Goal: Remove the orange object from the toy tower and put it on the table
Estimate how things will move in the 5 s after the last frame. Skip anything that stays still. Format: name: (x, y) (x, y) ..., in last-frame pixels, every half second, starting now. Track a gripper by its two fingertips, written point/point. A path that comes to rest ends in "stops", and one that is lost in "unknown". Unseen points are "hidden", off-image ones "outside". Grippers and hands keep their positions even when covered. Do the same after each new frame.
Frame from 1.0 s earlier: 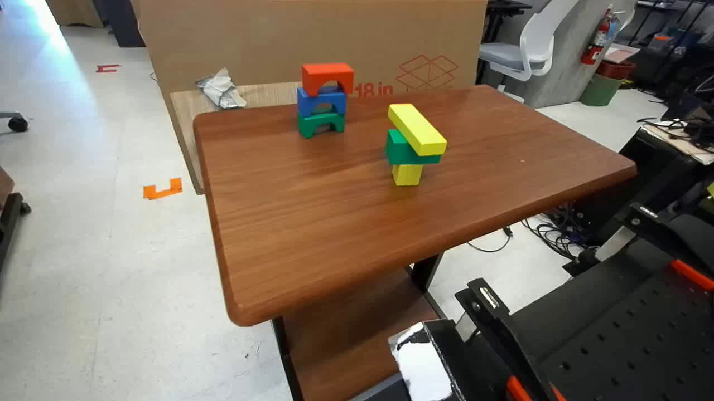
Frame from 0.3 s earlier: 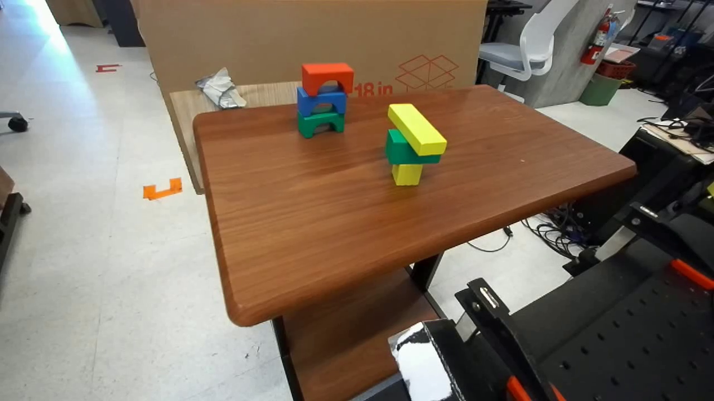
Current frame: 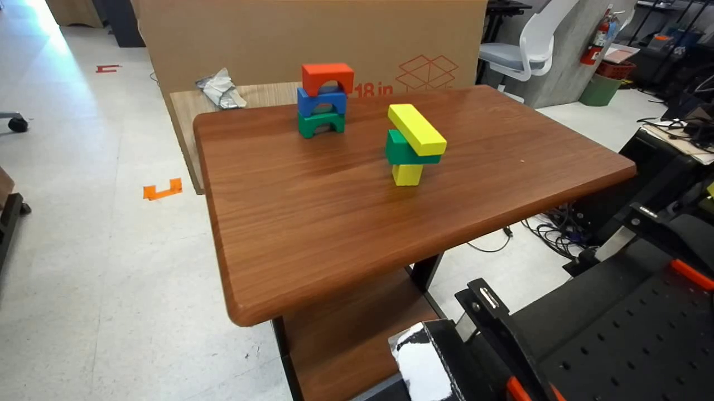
orange arch block: (328, 79) (328, 79) (328, 79) (328, 79) (328, 79) (328, 79) (328, 79) (326, 77) (363, 73) (418, 69) (474, 65)
robot gripper: outside outside outside (317, 12)/(396, 14) (311, 28)/(388, 29) (305, 48)/(377, 47) (298, 68)/(367, 65) (301, 79)/(355, 75) (341, 80)/(388, 75) (400, 75)/(443, 70) (459, 71)/(498, 66)

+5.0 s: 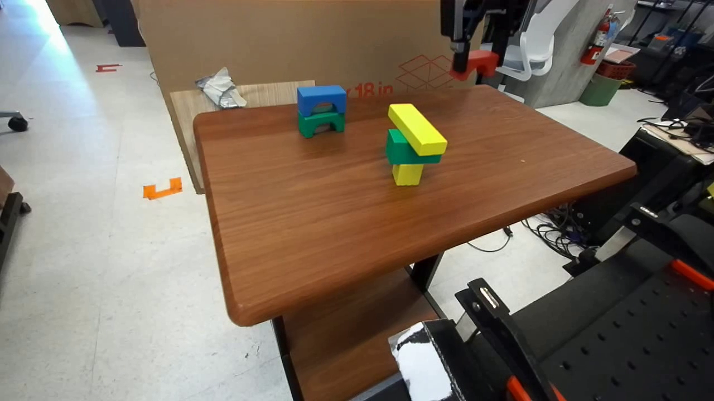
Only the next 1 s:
orange arch block: (474, 65) (461, 106) (451, 109)
robot gripper: (459, 71)/(498, 66) (447, 113)/(481, 106) (436, 115)/(471, 107)

